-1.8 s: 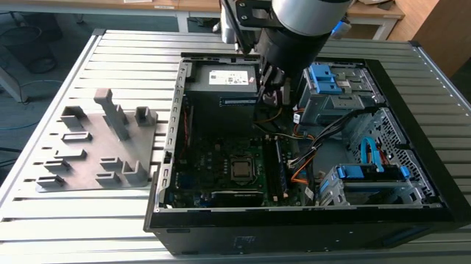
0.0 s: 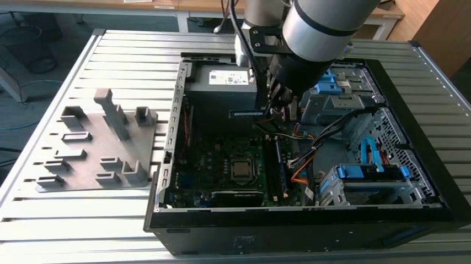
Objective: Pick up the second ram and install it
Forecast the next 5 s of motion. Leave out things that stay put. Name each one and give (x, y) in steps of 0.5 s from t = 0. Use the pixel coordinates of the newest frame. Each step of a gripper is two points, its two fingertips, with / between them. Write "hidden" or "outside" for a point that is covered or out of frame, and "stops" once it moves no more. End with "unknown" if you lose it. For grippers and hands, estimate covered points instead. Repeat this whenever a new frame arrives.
blue RAM stick: (265, 114) (265, 119) (266, 122) (266, 126) (266, 130) (267, 133) (267, 136) (267, 138) (268, 140) (268, 142) (268, 144)
gripper: (269, 112)/(269, 114) (270, 118)/(270, 119) (271, 122)/(271, 123) (271, 125)/(271, 126) (271, 129)/(272, 131) (271, 134)/(271, 136) (271, 136)/(271, 138) (270, 138)/(270, 140) (270, 140)/(270, 142) (269, 142)/(269, 144) (269, 144)/(269, 146)

